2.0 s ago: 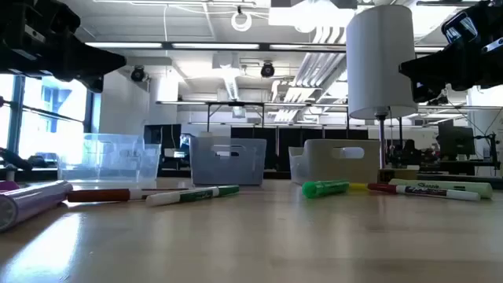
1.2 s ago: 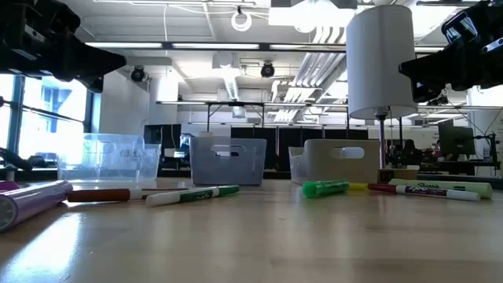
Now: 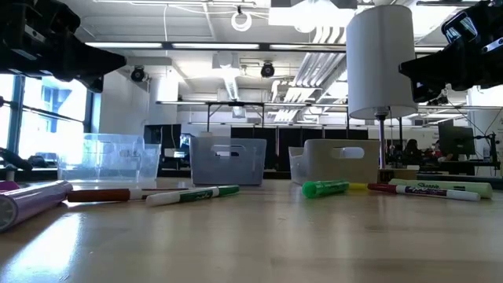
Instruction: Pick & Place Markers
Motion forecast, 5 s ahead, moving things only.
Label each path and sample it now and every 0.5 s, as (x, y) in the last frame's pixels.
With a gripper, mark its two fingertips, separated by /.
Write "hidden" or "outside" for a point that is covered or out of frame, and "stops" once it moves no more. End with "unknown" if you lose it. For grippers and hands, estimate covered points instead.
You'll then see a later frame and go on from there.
Expo marker with orange-brown cap: (126, 194) (126, 194) (126, 194) (126, 194) (126, 194) (126, 194) (126, 194) (124, 194) (115, 189) (121, 185) (124, 183)
robot's left gripper: (125, 66)/(124, 65) (125, 66)/(124, 65) (126, 61)/(126, 61) (163, 51)/(163, 51) (179, 71)/(179, 71) (160, 111)/(161, 111) (149, 166)/(152, 168) (164, 176)/(170, 176) (165, 206)/(174, 209) (184, 162)/(193, 164) (183, 148)/(194, 148)

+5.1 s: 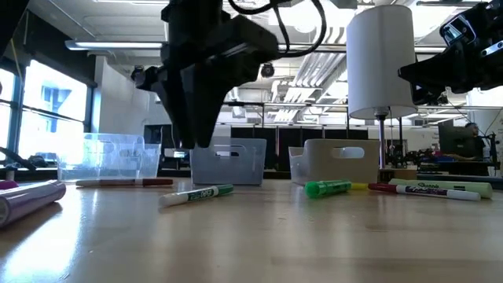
white Expo marker with green cap: (196, 195) (196, 195) (196, 195) (196, 172) (193, 104) (164, 73) (127, 120) (119, 146) (117, 162) (116, 173) (116, 173)
robot's left gripper: (193, 150)/(205, 149) (194, 198)/(209, 201) (201, 206)/(204, 206) (205, 187)/(207, 187) (210, 97)/(213, 96) (156, 59)/(158, 59) (116, 133)/(120, 133) (120, 144)/(123, 144) (118, 144)/(126, 144) (140, 107)/(152, 103) (166, 61)/(169, 58)

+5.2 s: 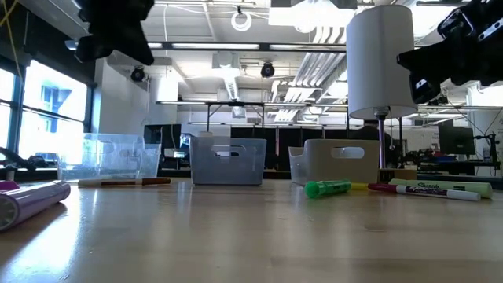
pale yellow-green Sharpie highlighter: (442, 188) (442, 188) (442, 188) (442, 188) (442, 188) (442, 188) (442, 188) (443, 188) (416, 161) (370, 115) (333, 79)
robot's left gripper: (153, 63)/(153, 62) (120, 52)/(120, 52) (112, 52)/(112, 52) (109, 74)/(109, 74) (103, 52)/(103, 52) stops
robot's right gripper: (398, 59)/(398, 59) (400, 59)/(400, 59) (390, 65)/(390, 65) (351, 27)/(351, 27) (394, 100)/(394, 100) (452, 158)/(452, 158) (440, 175)/(443, 175) (434, 187)/(442, 186) (441, 200)/(445, 199) (391, 103)/(395, 106) (319, 103)/(323, 105)

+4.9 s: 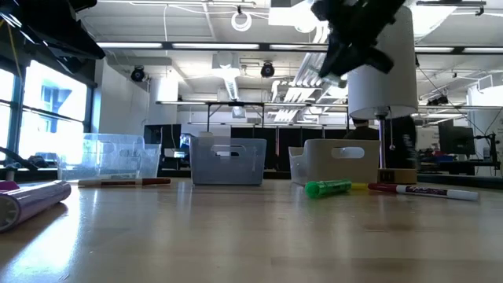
robot's left gripper: (104, 53)/(104, 53) (104, 53)/(104, 53) (107, 54)/(106, 53) (120, 63)/(118, 55) (110, 84)/(116, 78) outside/(29, 102) outside outside outside outside outside
robot's right gripper: (319, 84)/(323, 86) (321, 145)/(331, 146) (318, 107)/(330, 112) (334, 67)/(338, 70) (373, 98)/(373, 98) (418, 120)/(418, 120) (422, 100)/(422, 100) (420, 100)/(420, 100) (407, 95)/(407, 95) (397, 85)/(397, 85) (390, 76)/(390, 76)

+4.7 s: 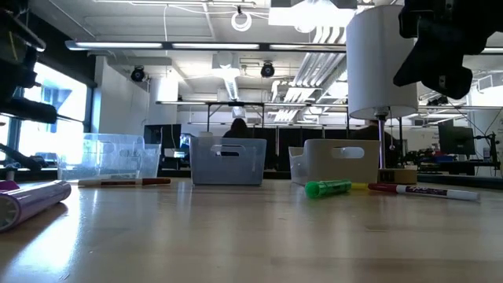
pink highlighter: hidden hidden hidden (104, 7) (231, 72) (229, 107) (227, 143) (226, 179) stops
robot's left gripper: outside outside outside (122, 14)/(121, 10) (230, 73)/(232, 71) (228, 133)/(232, 132) (223, 137)/(235, 132) (227, 86)/(228, 85) (180, 77)/(180, 77) (130, 77)/(130, 77) (75, 73)/(75, 73)
robot's right gripper: (395, 82)/(395, 82) (391, 76)/(391, 76) (407, 73)/(407, 73) (411, 72)/(411, 72) (401, 71)/(401, 71) (389, 63)/(389, 63) (383, 65)/(383, 65) (389, 64)/(389, 64) (383, 64)/(383, 64) (398, 60)/(398, 60) outside

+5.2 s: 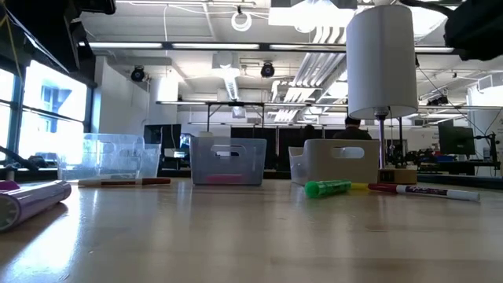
dark purple marker: hidden hidden hidden hidden hidden hidden hidden (283, 51) (259, 93) (233, 142) (230, 173)
robot's left gripper: (75, 68)/(75, 68) (83, 69)/(83, 69) (84, 68)/(84, 68) (79, 67)/(79, 67) (75, 66)/(75, 66) (74, 67)/(74, 67) (67, 70)/(67, 70) (60, 85)/(60, 85) (82, 88)/(82, 88) (91, 88)/(91, 88) (90, 88)/(90, 88)
robot's right gripper: outside outside outside outside outside outside outside (314, 61)/(316, 63) (233, 96)/(235, 97) (225, 126)/(231, 130) (236, 114)/(239, 116)

